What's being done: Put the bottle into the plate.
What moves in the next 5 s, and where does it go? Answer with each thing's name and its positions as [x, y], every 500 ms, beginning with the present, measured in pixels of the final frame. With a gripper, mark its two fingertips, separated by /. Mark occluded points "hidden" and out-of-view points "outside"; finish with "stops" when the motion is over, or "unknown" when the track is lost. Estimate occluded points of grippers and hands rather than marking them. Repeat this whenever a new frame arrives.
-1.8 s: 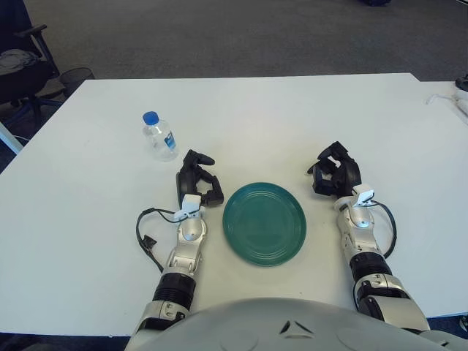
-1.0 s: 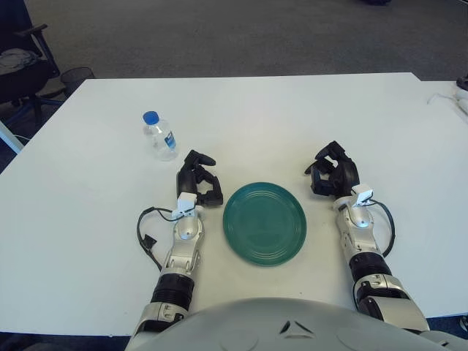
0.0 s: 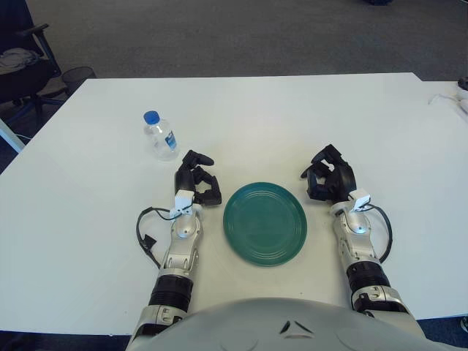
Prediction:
left gripper: [214, 176]/[214, 163] [195, 170]/[193, 159] [177, 165]/[173, 155] [161, 160]/[155, 152] [148, 159]/[144, 154] [143, 140]/[136, 138] [140, 127]/[123, 128] [157, 125]/[117, 120] [170, 129]/[117, 120] [172, 135]/[117, 125] [172, 137]/[121, 125]

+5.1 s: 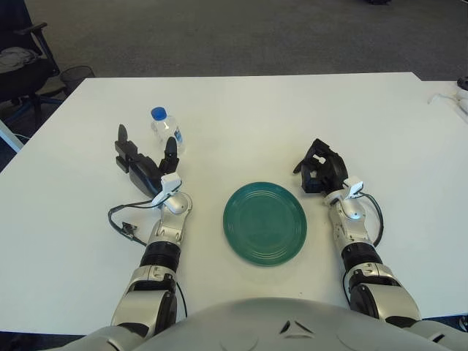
clear plastic bottle with blue cap: [167, 132] [167, 132] [167, 132] [167, 132] [167, 132] [167, 132] [167, 132] [168, 132] [168, 131] [170, 129] [176, 127]
left gripper: [172, 137]/[121, 124] [179, 137]/[135, 122] [178, 132]/[132, 120] [175, 136]/[127, 126] [174, 137]/[124, 127] [176, 137]/[128, 126] [178, 138]/[132, 125] [181, 137]/[137, 122] [186, 134]/[142, 117] [190, 131]/[149, 112] [196, 129]/[156, 111]

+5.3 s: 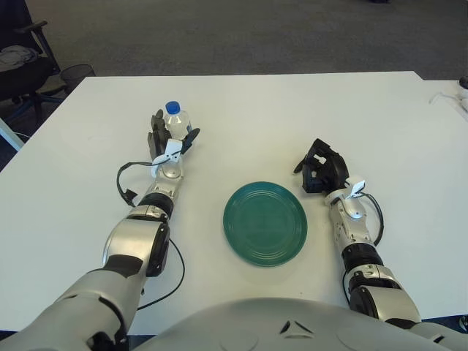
clear plastic bottle with blue cap: [179, 126] [182, 124] [186, 125] [189, 127] [189, 128] [191, 124] [201, 110] [221, 106] [240, 130] [260, 154] [261, 173]
left gripper: [199, 129]/[161, 110] [202, 125]/[165, 105] [203, 127]/[176, 113] [201, 129]/[182, 116] [200, 130]/[184, 117] [201, 126]/[184, 113] [211, 115]/[193, 94] [229, 116]/[216, 87] [244, 144]/[246, 113] [258, 172]/[276, 140] [255, 191]/[278, 161]

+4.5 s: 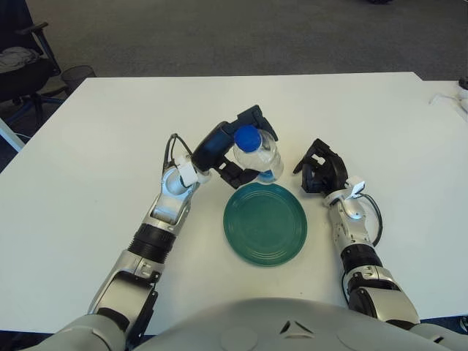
clear plastic bottle with blue cap: [260, 154] [261, 173] [261, 184] [258, 183] [257, 183] [258, 187] [260, 192] [263, 199] [265, 202] [264, 196] [264, 196]
left gripper: [258, 172]/[276, 140] [255, 191]/[278, 161] [252, 200]/[278, 174] [248, 195]/[276, 173] [246, 195]/[274, 174] [245, 197]/[276, 181] [244, 199]/[279, 187] [247, 204]/[283, 196] [248, 207]/[284, 200] [247, 202]/[283, 195] [246, 204]/[288, 188]
right gripper: [305, 165]/[306, 158] [304, 164]/[305, 157] [304, 164]/[305, 156] [304, 164]/[305, 156] [304, 163]/[304, 156] [303, 162]/[302, 155] [301, 161]/[301, 154] [300, 160]/[299, 153] [298, 159]/[297, 152] [295, 161]/[295, 153] [292, 164]/[292, 154]

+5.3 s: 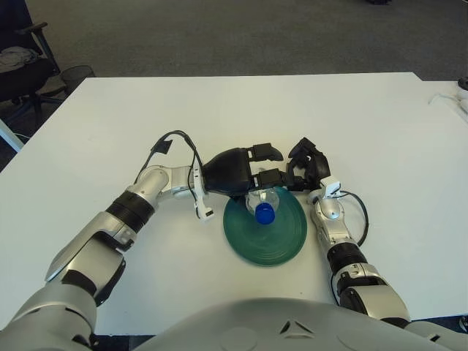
clear plastic bottle with blue cap: [262, 197] [258, 200] [259, 200] [258, 200] [258, 207] [260, 221] [264, 217] stops
left gripper: [242, 205]/[293, 181] [240, 209]/[304, 179] [239, 210]/[304, 178] [238, 211]/[302, 177] [238, 213]/[304, 179] [239, 215]/[310, 185] [242, 202]/[317, 188] [237, 190]/[312, 179] [232, 159]/[284, 141] [228, 116]/[242, 86] [217, 106]/[216, 84]

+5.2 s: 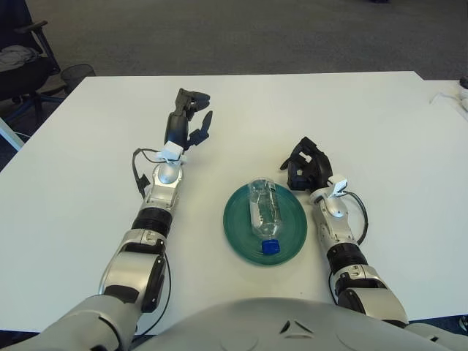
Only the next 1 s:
left gripper: [211, 111]/[210, 97] [206, 127]/[206, 116] [205, 154]/[205, 141]

